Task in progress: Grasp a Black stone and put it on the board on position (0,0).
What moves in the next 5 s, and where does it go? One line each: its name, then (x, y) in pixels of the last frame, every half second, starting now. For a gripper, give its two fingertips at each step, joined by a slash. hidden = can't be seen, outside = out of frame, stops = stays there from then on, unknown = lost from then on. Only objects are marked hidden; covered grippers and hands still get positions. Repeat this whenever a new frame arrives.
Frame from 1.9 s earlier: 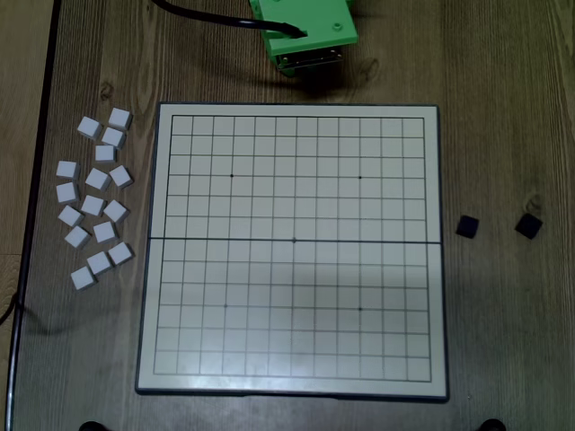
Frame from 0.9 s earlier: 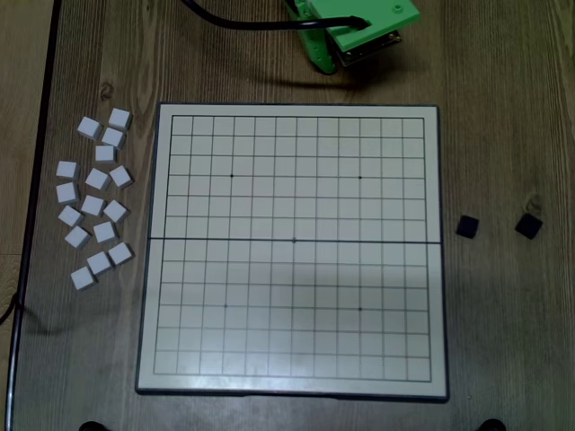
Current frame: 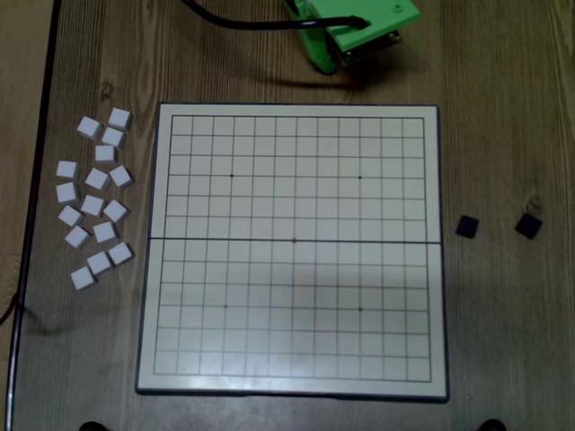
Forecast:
gripper: (337, 61)/(337, 61) (337, 61)/(337, 61) (346, 59)/(346, 59) (360, 63)/(360, 63) (396, 72)/(396, 72) (447, 83)/(447, 83) (466, 119)/(466, 119) (463, 132)/(463, 132) (473, 152)/(473, 152) (473, 160)/(473, 160) (475, 165)/(472, 177)

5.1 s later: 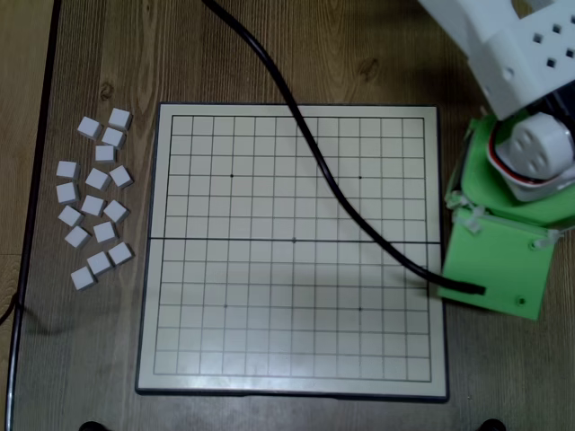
gripper: (475, 165)/(472, 177) (475, 171)/(472, 183) (472, 174)/(468, 185) (469, 180)/(465, 192) (469, 183)/(469, 183) (469, 183)/(469, 183) (496, 174)/(496, 174) (406, 118)/(406, 118) (321, 101)/(321, 101) (307, 135)/(307, 135) (304, 163)/(304, 163)

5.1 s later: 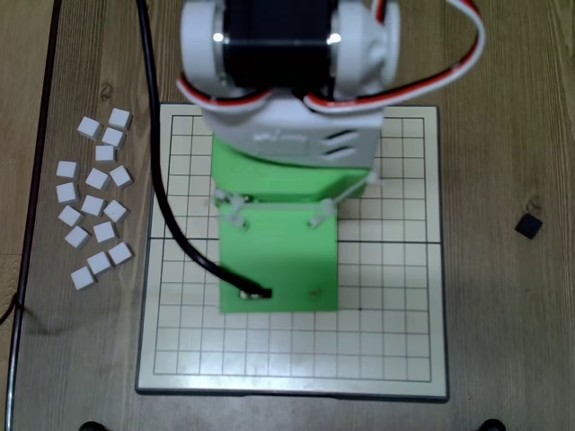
gripper: (305, 169)/(305, 169) (306, 180)/(306, 180) (308, 191)/(308, 191) (309, 196)/(309, 196) (309, 198)/(309, 198) (309, 197)/(309, 197) (309, 195)/(309, 197) (308, 197)/(307, 204) (314, 193)/(313, 200) (313, 114)/(312, 120) (317, 28)/(317, 32)

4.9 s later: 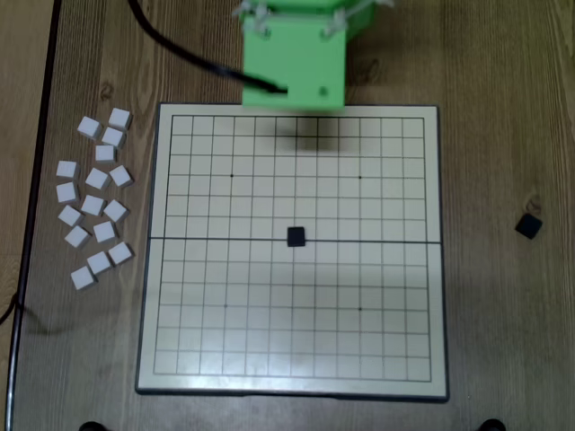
gripper: (317, 34)/(316, 39) (316, 26)/(316, 27) (317, 40)/(317, 40) (317, 57)/(317, 57) (314, 63)/(314, 63) stops

